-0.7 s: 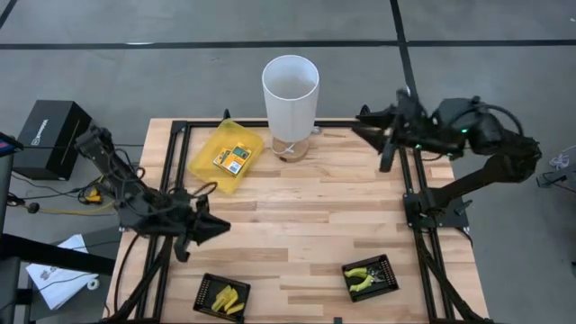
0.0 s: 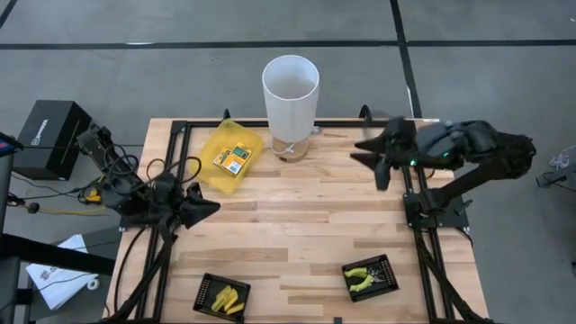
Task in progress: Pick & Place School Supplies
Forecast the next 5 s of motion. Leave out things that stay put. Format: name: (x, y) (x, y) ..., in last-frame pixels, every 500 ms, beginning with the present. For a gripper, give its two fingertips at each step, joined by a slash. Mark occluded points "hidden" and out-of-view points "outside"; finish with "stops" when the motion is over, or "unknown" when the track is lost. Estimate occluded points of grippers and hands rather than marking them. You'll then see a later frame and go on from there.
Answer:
robot's left gripper: (218, 203)/(216, 205) (195, 231)/(191, 234) (183, 225)/(181, 228) (189, 220)/(186, 223) (212, 210)/(210, 212) (224, 192)/(222, 195) (224, 193)/(222, 195) (226, 198)/(224, 200) (243, 193)/(242, 195) (244, 187)/(243, 189) (228, 188)/(227, 190)
robot's right gripper: (352, 152)/(356, 144) (373, 164)/(373, 152) (423, 174)/(416, 164) (418, 176)/(412, 167) (396, 180)/(394, 170) (385, 170)/(387, 163) (363, 206)/(361, 200) (356, 207)/(354, 200) (355, 193)/(355, 187) (355, 189)/(356, 183) (354, 183)/(354, 176)

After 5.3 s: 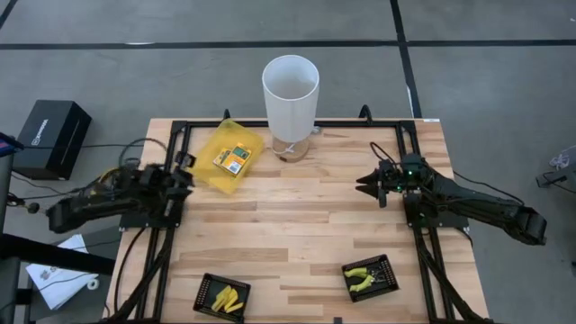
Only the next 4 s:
robot's left gripper: (196, 185)/(195, 188) (154, 193)/(153, 197) (153, 194)/(152, 198) (160, 194)/(159, 198) (211, 206)/(209, 208) (219, 211)/(217, 213) stops

